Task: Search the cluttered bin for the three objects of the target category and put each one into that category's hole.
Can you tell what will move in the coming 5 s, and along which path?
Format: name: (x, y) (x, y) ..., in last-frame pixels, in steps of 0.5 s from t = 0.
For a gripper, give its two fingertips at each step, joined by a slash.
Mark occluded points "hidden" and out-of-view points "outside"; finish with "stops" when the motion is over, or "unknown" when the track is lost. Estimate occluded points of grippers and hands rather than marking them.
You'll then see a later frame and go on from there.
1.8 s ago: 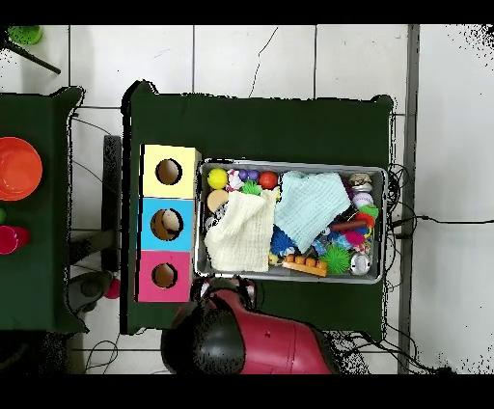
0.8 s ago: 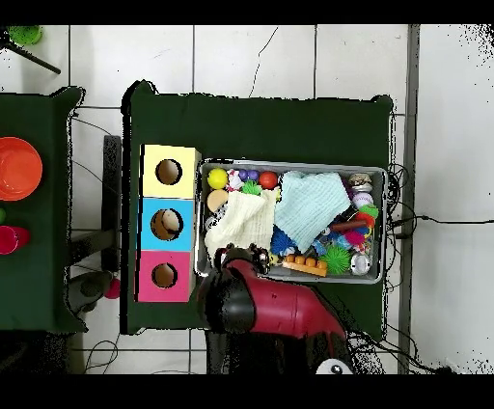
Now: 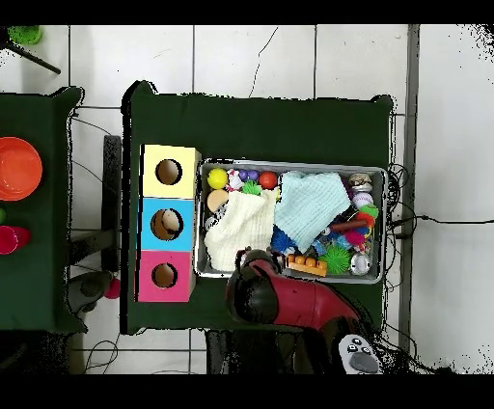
cream cloth: (242, 232) (242, 232) (242, 232) (242, 232) (240, 231) (239, 230) (240, 229) (245, 229) (254, 229) (276, 229) (285, 231)
gripper: (256, 248)/(271, 247) (255, 249)/(270, 249) (257, 247)/(271, 247) (250, 244)/(264, 244) (234, 243)/(248, 242) (238, 240)/(252, 239) (249, 239)/(249, 239) (255, 240)/(255, 240) (282, 244)/(282, 244) (305, 245)/(305, 245) (315, 244)/(315, 244)

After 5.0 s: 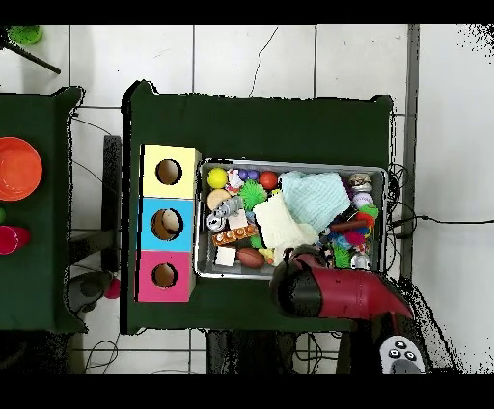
cream cloth: (283, 231) (300, 234) (319, 235) (316, 234) (301, 232) (286, 232) (276, 230) (261, 230) (244, 232) (227, 234) (220, 234)
gripper: (315, 244)/(315, 244) (336, 242)/(336, 242) (353, 245)/(353, 245) (349, 243)/(349, 243) (320, 234)/(320, 234) (295, 237)/(295, 237) (271, 239)/(271, 239) (251, 239)/(251, 239) (227, 244)/(227, 244) (205, 245)/(205, 245) (200, 241)/(201, 241)

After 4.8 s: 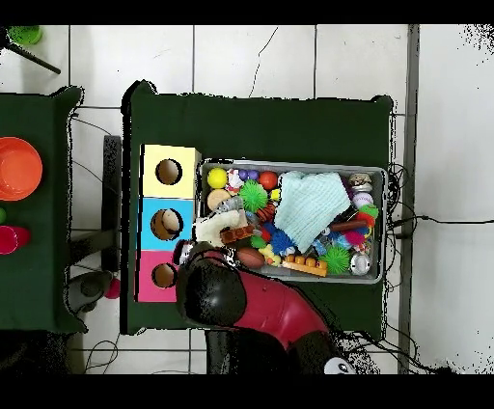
gripper: (200, 241)/(200, 241) (200, 243)/(216, 245) (219, 240)/(236, 240) (248, 226)/(265, 225) (270, 227)/(286, 226) (275, 241)/(290, 239) (270, 251)/(285, 248) (270, 252)/(285, 250) (271, 255)/(285, 252) stops

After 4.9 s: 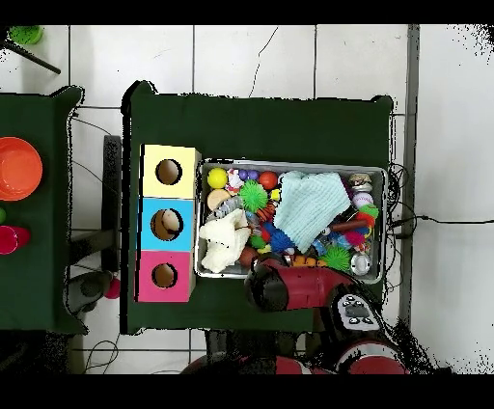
small yellow plush toy: (269, 255) (269, 255) (268, 255) (268, 255) (269, 252) (275, 248) (273, 241) (262, 235) (248, 233) (236, 235) (227, 236)
blue spiky ball: (282, 240) (282, 240) (281, 241) (282, 242) (284, 240) (286, 239) (283, 235) (272, 229) (259, 226) (245, 226) (237, 228)
gripper: (268, 255)/(281, 252) (267, 254)/(280, 252) (272, 253)/(272, 253) (273, 252)/(273, 252) (275, 250)/(275, 250) (279, 248)/(279, 248) (276, 240)/(276, 240) (264, 235)/(264, 235) (249, 233)/(249, 233) (237, 236)/(237, 236) (227, 238)/(227, 238)

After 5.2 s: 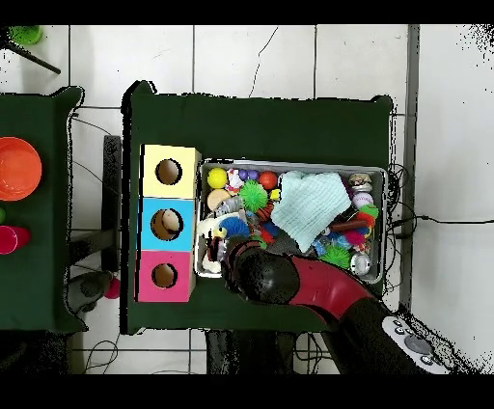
small yellow plush toy: (223, 237) (217, 237) (212, 235) (205, 233) (198, 237) (188, 244) (179, 252) (176, 256) (178, 257) (181, 257) (182, 257)
blue spiky ball: (234, 229) (229, 230) (224, 228) (217, 227) (211, 230) (203, 236) (197, 244) (197, 250) (203, 250) (213, 247) (212, 246)
gripper: (225, 238)/(225, 238) (220, 238)/(220, 238) (214, 236)/(214, 236) (207, 234)/(207, 234) (201, 238)/(201, 238) (190, 246)/(190, 246) (181, 254)/(181, 254) (180, 259)/(180, 259) (181, 261)/(186, 262) (176, 265)/(192, 266) (176, 265)/(192, 267)

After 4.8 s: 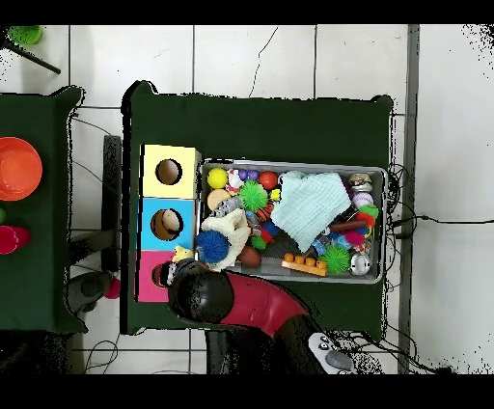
small yellow plush toy: (182, 257) (182, 257) (183, 257) (183, 256) (183, 256) (184, 255) (184, 253) (185, 250) (179, 246) (172, 245) (168, 252)
orange bowl: (11, 169) (11, 169) (11, 169) (11, 169) (11, 169) (11, 169) (10, 168) (9, 163) (10, 161) (7, 158) (1, 149)
gripper: (176, 266)/(192, 267) (177, 265)/(194, 267) (182, 265)/(198, 267) (180, 264)/(196, 266) (187, 263)/(187, 263) (188, 263)/(188, 263) (187, 262)/(187, 262) (187, 261)/(187, 261) (182, 255)/(182, 255) (171, 252)/(171, 252) (169, 259)/(169, 259)

